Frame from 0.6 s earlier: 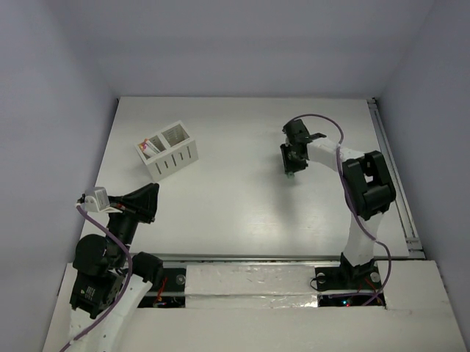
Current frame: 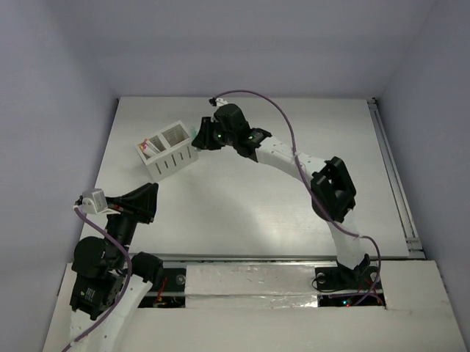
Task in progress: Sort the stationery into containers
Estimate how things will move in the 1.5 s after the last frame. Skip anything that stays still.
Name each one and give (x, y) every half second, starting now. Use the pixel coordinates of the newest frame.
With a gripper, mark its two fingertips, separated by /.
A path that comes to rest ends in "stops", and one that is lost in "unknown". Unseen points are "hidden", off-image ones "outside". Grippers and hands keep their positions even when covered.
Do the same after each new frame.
small translucent green stationery item: (195, 139) (177, 133) (175, 130) hidden
robot's right gripper: (195, 142)/(199, 142) (175, 136)/(179, 137) (172, 130)/(177, 130) (169, 131)/(182, 132)

